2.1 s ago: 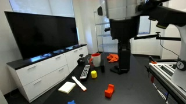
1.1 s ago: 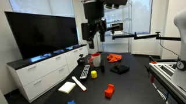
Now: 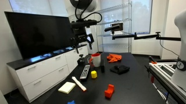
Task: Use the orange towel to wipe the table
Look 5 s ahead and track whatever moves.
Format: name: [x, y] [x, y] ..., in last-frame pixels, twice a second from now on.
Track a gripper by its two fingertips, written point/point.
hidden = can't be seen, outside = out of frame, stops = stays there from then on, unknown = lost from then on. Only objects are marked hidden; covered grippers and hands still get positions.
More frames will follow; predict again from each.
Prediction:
gripper: [91, 49]/[79, 53] [95, 48]/[85, 51] [100, 43]/[91, 45] [100, 48]/[92, 50] [99, 46]/[91, 47] [101, 48]/[93, 50] [104, 46]/[97, 49] [103, 50]/[98, 53] [104, 52]/[100, 56] [109, 53]/[105, 57] [111, 53]/[106, 57]

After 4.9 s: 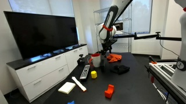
gripper: [110, 53]/[106, 57] [112, 53]/[107, 56] [112, 55]/[107, 59] [110, 55]/[108, 59] [110, 55]/[108, 59] [109, 57]/[109, 58] [108, 59]/[108, 59] [107, 60]/[107, 61] [108, 62]/[108, 62] [111, 59]/[110, 61] [113, 54]/[111, 58]

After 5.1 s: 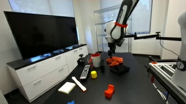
gripper: [114, 53]/[111, 58] [116, 55]/[114, 60] [115, 60]/[113, 64] [114, 62]/[113, 63] [114, 63]/[114, 63] [113, 63]/[113, 63] [112, 65]/[112, 65] [112, 62]/[112, 64] [112, 61]/[111, 64] [112, 63]/[111, 65] [112, 61]/[112, 63]

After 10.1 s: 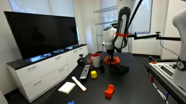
gripper: [112, 61]/[112, 61] [113, 60]/[113, 61] [110, 62]/[110, 62] [110, 62]/[110, 62] [112, 60]/[112, 61] [113, 60]/[112, 61] [114, 59]/[114, 63] [114, 58]/[114, 64] [112, 55]/[112, 60] [113, 48]/[113, 52] [113, 47]/[113, 51]

